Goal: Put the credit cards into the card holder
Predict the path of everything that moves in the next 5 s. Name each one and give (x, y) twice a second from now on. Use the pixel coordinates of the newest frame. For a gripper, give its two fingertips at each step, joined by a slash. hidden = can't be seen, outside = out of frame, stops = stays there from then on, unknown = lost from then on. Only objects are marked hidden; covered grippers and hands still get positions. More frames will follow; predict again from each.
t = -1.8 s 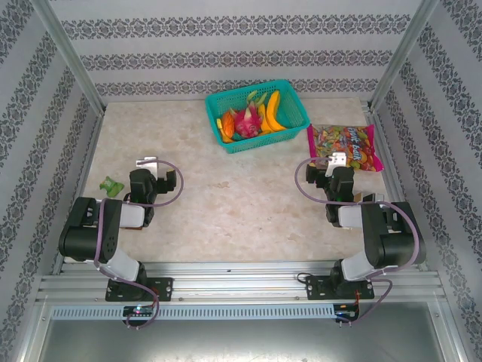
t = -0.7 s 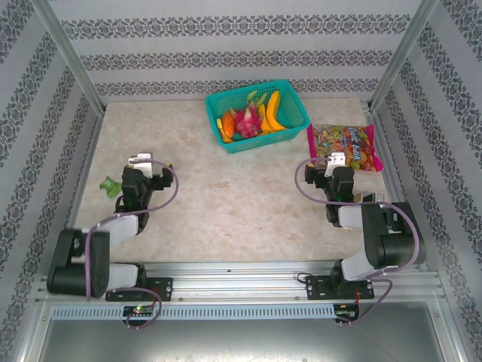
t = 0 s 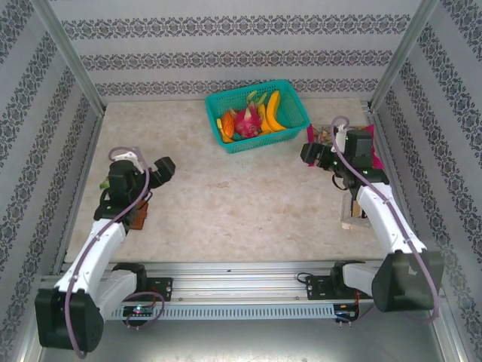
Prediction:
brown leather card holder: (136, 215) (136, 215) (136, 215) (136, 215) (136, 215) (136, 215) (136, 215) (136, 215) (136, 215) (136, 215) (158, 216)
clear plastic card stand: (362, 209) (362, 209) (362, 209) (354, 204) (334, 190) (313, 179) (301, 177) (298, 177) (298, 177) hidden hidden
white card with black stripe: hidden hidden hidden (375, 206) hidden hidden (311, 176) (309, 176) (309, 176) hidden hidden
robot's left gripper: (149, 171)/(170, 161) (178, 179)/(199, 173) (188, 180)/(209, 176) (195, 178)/(217, 175) (200, 178)/(223, 176) (203, 179)/(225, 178) (202, 180)/(225, 178) (204, 182)/(227, 181) (162, 180)/(188, 172) (131, 220)/(154, 205) (166, 219)/(187, 206)
robot's right gripper: (305, 149)/(326, 155) (333, 170)/(357, 183) (377, 183)/(392, 207) (367, 187)/(381, 210) (334, 177)/(348, 196) (316, 171)/(332, 181) (308, 171)/(319, 176) (312, 172)/(319, 175) (317, 159)/(331, 165) (249, 179)/(263, 178) (252, 180)/(267, 181)

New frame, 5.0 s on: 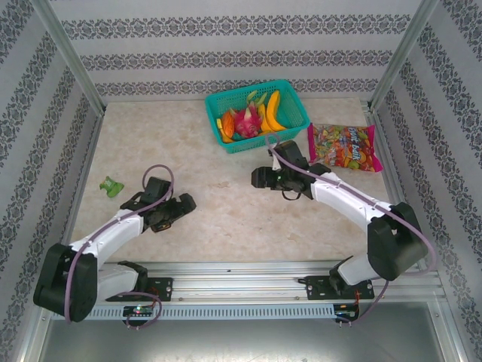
brown leather card holder: (158, 216) (165, 216) (170, 216) (171, 216) (180, 215) (199, 211) (203, 211) (206, 211) (209, 211) (211, 210) (218, 208)
clear plastic card stand: hidden hidden (293, 178) (275, 179) stops
white card with black stripe: hidden hidden (303, 175) (284, 173) (280, 172) hidden hidden hidden (279, 172) stops
robot's left gripper: (170, 218)/(191, 206) (173, 196)/(196, 186) (154, 212)/(176, 197) (157, 218)/(180, 205) (165, 217)/(187, 207) (194, 206)/(210, 201) (196, 204)/(208, 200) (195, 210)/(206, 205) (199, 212)/(206, 208) (198, 213)/(207, 209) (206, 210)/(208, 209)
robot's right gripper: (255, 179)/(271, 181) (316, 159)/(334, 171) (294, 160)/(309, 167) (273, 159)/(285, 164) (278, 154)/(292, 158) (273, 168)/(287, 170) (237, 196)/(244, 196) (211, 210)/(214, 211) (217, 213)/(219, 214) stops

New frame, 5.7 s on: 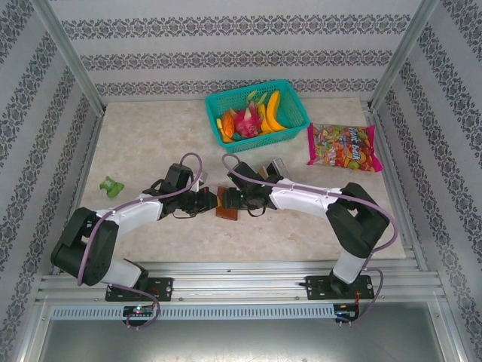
robot's left gripper: (219, 205)/(220, 204) (218, 206)/(218, 206) (219, 206)/(220, 206) (219, 206)/(220, 205) (212, 207)/(223, 203) (218, 203)/(233, 200) (221, 205)/(221, 205) (216, 211)/(217, 211) stops
robot's right gripper: (226, 203)/(239, 203) (227, 204)/(235, 204) (249, 207)/(256, 207) (240, 204)/(249, 205) (246, 202)/(247, 202) (240, 198)/(241, 198) (249, 202)/(251, 202) (263, 209)/(271, 210) (246, 198)/(251, 198) (222, 203)/(228, 202) (224, 211)/(229, 211)

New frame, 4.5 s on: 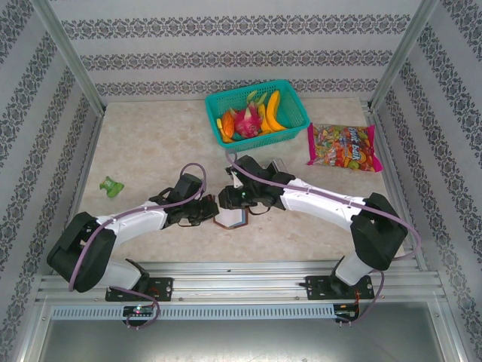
robot's left gripper: (217, 212)/(218, 212) (217, 212)/(218, 212) (217, 213)/(217, 213) (211, 218)/(215, 216) (197, 210)/(210, 207) (218, 183)/(236, 179) (241, 181)/(259, 175) (245, 185)/(261, 179) stops
robot's right gripper: (222, 203)/(227, 202) (225, 212)/(229, 211) (251, 217)/(256, 217) (250, 218)/(256, 218) (250, 195)/(258, 196) (276, 175)/(286, 174) (281, 170)/(293, 169) (272, 172)/(282, 172) stops

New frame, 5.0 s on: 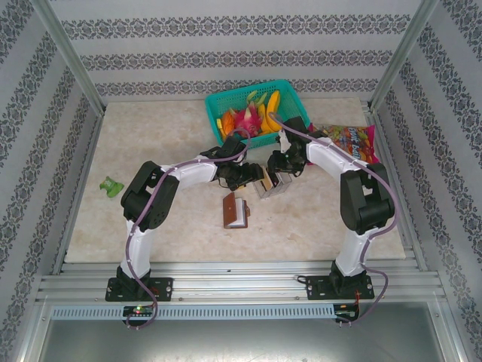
robot's right gripper: (271, 170)/(280, 170) (271, 168)/(279, 169) (273, 168)/(282, 169) (274, 170)/(281, 171) (272, 170)/(280, 171) (273, 170)/(279, 170) (273, 169)/(278, 170) (274, 169)/(277, 170) (274, 168)/(275, 168) (278, 164)/(279, 164) (284, 165)/(285, 165)

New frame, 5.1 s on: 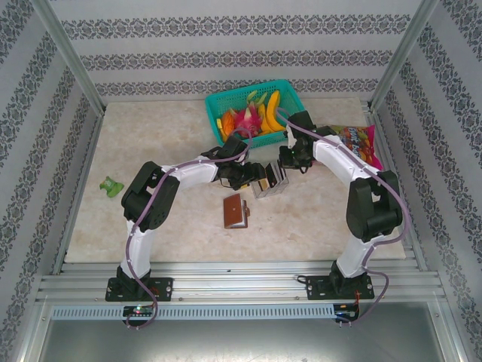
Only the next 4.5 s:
white card with black stripe: (279, 172) (278, 172) (278, 173) (280, 172) (283, 169) (287, 163) (280, 155) (272, 147) (265, 139) (264, 136)
robot's left gripper: (249, 184)/(264, 178) (249, 184)/(264, 178) (249, 184)/(264, 178) (249, 185)/(264, 179) (249, 185)/(264, 179) (249, 185)/(263, 179) (247, 167)/(260, 157) (258, 142)/(261, 134) (260, 134)/(260, 133) (258, 135)/(258, 129)
robot's right gripper: (285, 165)/(285, 165) (281, 167)/(282, 167) (278, 166)/(279, 166) (284, 167)/(284, 166) (287, 162)/(288, 162) (291, 157)/(291, 157) (287, 148)/(287, 148) (273, 141)/(273, 141) (271, 139)/(273, 141) (269, 136)/(269, 136)

